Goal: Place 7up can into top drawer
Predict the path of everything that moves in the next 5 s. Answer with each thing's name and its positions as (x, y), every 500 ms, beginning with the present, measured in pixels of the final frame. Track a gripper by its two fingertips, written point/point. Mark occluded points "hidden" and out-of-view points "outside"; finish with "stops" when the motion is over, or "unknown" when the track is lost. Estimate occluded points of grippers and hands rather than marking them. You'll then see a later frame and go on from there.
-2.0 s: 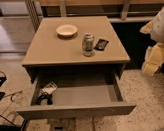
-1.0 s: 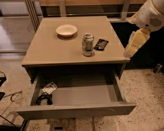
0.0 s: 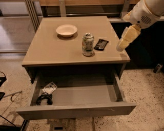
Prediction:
robot gripper with yellow fingers: (119, 49)/(123, 19) (111, 48)/(118, 20) (100, 46)/(108, 20) (93, 46)/(100, 22) (89, 47)/(95, 25) (87, 49)/(93, 27) (86, 50)/(91, 30) (85, 46)/(88, 38) (85, 46)/(88, 39) (86, 47)/(89, 39) (88, 49)/(91, 39)

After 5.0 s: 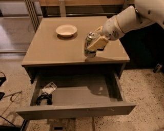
7up can: (91, 45) (91, 50) (91, 56) (88, 70) (84, 85) (84, 86) (85, 88) (86, 87) (86, 87) (86, 87) (85, 88)
robot gripper with yellow fingers: (88, 49)/(91, 39) (89, 55)/(91, 43) (89, 60)/(91, 48) (86, 76)/(88, 62) (82, 91)/(83, 77) (82, 93)/(83, 79) (84, 95)/(84, 81) (85, 94)/(84, 80) (85, 93)/(84, 80) (84, 93)/(84, 80) (83, 93)/(83, 81)

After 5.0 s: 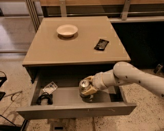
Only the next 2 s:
robot gripper with yellow fingers: (83, 93)/(83, 81) (83, 93)/(83, 81) (83, 95)/(83, 80) (84, 96)/(84, 78) (84, 98)/(85, 76)

